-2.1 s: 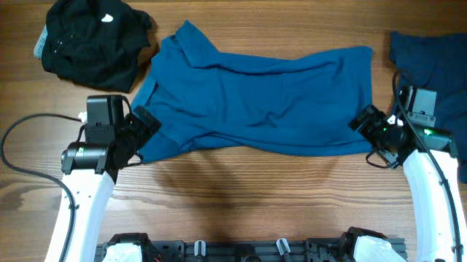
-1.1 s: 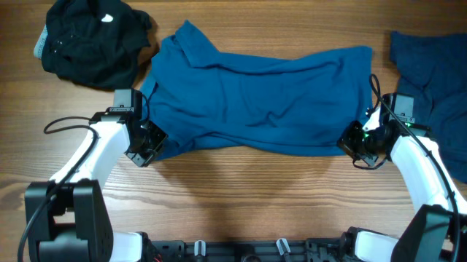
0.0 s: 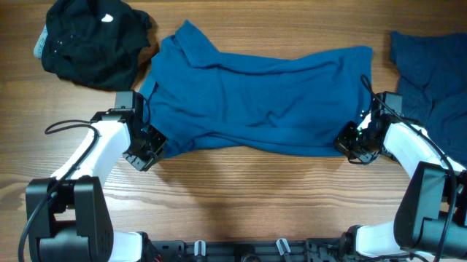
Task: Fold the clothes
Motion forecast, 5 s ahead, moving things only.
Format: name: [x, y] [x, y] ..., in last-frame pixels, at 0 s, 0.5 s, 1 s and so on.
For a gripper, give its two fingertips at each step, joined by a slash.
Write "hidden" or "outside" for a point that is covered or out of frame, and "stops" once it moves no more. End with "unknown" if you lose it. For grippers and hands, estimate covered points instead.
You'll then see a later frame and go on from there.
teal blue shirt: [255, 100] [255, 100] [255, 100] [255, 100] [255, 100] [255, 100] [257, 104] [258, 119] stops
robot's left gripper: [161, 157]/[161, 157] [162, 164]/[162, 164] [163, 156]/[163, 156] [148, 147]/[148, 147] [151, 154]/[151, 154] [160, 162]/[160, 162] [166, 166]/[166, 166] [146, 188]/[146, 188] [131, 186]/[131, 186] [118, 173]/[121, 169] [110, 181]/[127, 148]
robot's right gripper: [337, 148]/[337, 149] [338, 149]/[338, 149] [338, 148]/[340, 149] [338, 148]/[340, 149] [339, 149]/[339, 149] [338, 149]/[339, 150] [342, 155]/[342, 155] [352, 158]/[352, 158] [354, 157]/[354, 157] [319, 119]/[326, 124] [219, 163]/[243, 150]

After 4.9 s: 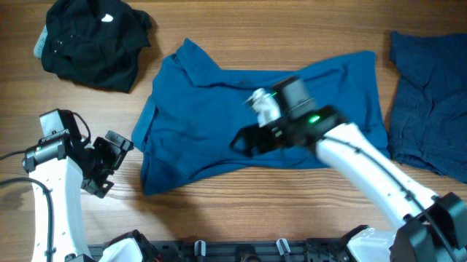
robot's left gripper: [113, 182]/[131, 149] [106, 185]/[120, 150] [118, 177]/[135, 154] [157, 166]/[182, 143] [175, 176]/[197, 152] [179, 179]/[197, 156] [180, 176]/[196, 156] [182, 174]/[196, 158] [187, 170]/[192, 164] [189, 158]/[189, 158] [186, 122]/[186, 122]
robot's right gripper: [230, 149]/[252, 141] [201, 163]/[225, 141] [205, 152]/[237, 138] [276, 108]/[307, 121] [283, 111]/[313, 124] [283, 112]/[313, 124] [283, 114]/[313, 126] [283, 114]/[314, 127] [283, 115]/[314, 127] [283, 116]/[314, 127] [284, 120]/[315, 131]

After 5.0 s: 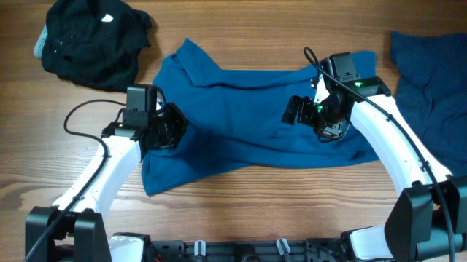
teal blue shirt: [258, 119] [258, 118] [258, 118] [258, 118] [258, 118] [257, 118] [249, 120] [228, 125] [224, 127] stops
robot's left gripper: [186, 122]/[186, 122] [165, 126]/[188, 104] [162, 154]/[187, 132] [166, 176]/[191, 151] [164, 178]/[188, 154] [146, 181]/[166, 153] [127, 179]/[147, 151] [100, 192]/[113, 160] [100, 181]/[114, 147] [129, 173]/[150, 144] [134, 171]/[157, 144]
robot's right gripper: [284, 120]/[315, 131] [285, 123]/[316, 134] [286, 126]/[318, 138] [272, 136]/[301, 150] [291, 131]/[316, 152] [299, 129]/[324, 150] [300, 128]/[325, 149] [300, 134]/[326, 156] [308, 143]/[333, 166] [306, 145]/[328, 170] [305, 144]/[326, 169]

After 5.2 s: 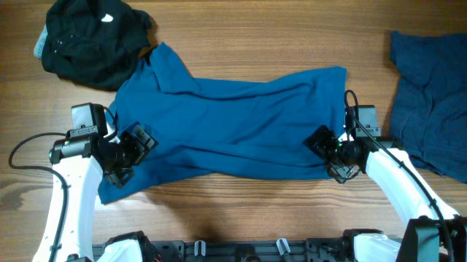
teal blue shirt: [224, 127] [224, 127] [224, 127] [224, 127] [224, 127] [224, 127] [225, 127] [227, 126] [232, 126] stops
robot's left gripper: [134, 172]/[156, 144] [133, 172]/[156, 144] [133, 172]/[155, 144] [132, 171]/[155, 144] [132, 162]/[156, 137] [156, 157]/[183, 137] [154, 164]/[181, 145] [149, 164]/[176, 145] [138, 164]/[167, 146] [115, 167]/[141, 144] [125, 117]/[151, 96]
robot's right gripper: [305, 143]/[326, 167] [310, 144]/[321, 158] [318, 141]/[318, 141] [319, 122]/[326, 128] [322, 133]/[330, 139] [305, 154]/[309, 156] [304, 159]/[305, 160] [318, 157]/[318, 157] [333, 157]/[334, 158] [340, 150]/[341, 151] [310, 93]/[337, 106]

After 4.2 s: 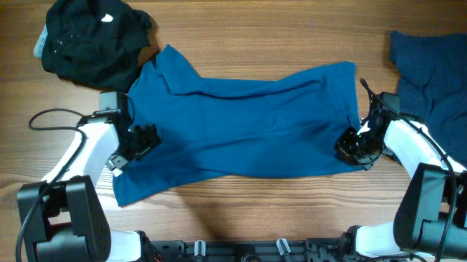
robot's left gripper: [126, 166]/[154, 146] [111, 150]/[136, 125] [146, 94]/[175, 76] [173, 83]/[194, 64] [168, 85]/[188, 66] [162, 83]/[182, 64] [170, 80]/[183, 67] [173, 78]/[181, 71] stops
robot's right gripper: [337, 156]/[338, 157] [337, 134]/[340, 136] [312, 64]/[343, 77] [313, 54]/[342, 69] [320, 68]/[348, 82] [324, 67]/[354, 81] [324, 65]/[354, 78] [338, 66]/[362, 82] [339, 57]/[358, 74] [337, 55]/[358, 70] [343, 64]/[352, 70]

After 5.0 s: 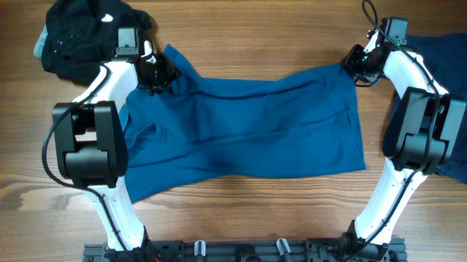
teal blue shirt: [234, 127] [234, 127] [234, 127] [233, 128] [231, 130] [230, 132] [228, 135] [227, 137] stops
robot's left gripper: [173, 81]/[181, 74] [176, 79]/[178, 77] [180, 78]/[180, 78] [178, 81]/[178, 81] [164, 88]/[164, 88] [159, 94]/[159, 94] [146, 104]/[146, 104] [144, 110]/[144, 110] [144, 112]/[144, 112] [139, 119]/[145, 113] [120, 116]/[147, 92]
robot's right gripper: [343, 64]/[352, 70] [349, 71]/[350, 71] [354, 72]/[354, 73] [355, 79]/[355, 79] [356, 88]/[356, 89] [363, 91]/[363, 91] [365, 98]/[365, 98] [368, 106]/[368, 106] [369, 114]/[370, 114] [360, 107]/[380, 118] [333, 95]/[350, 105]

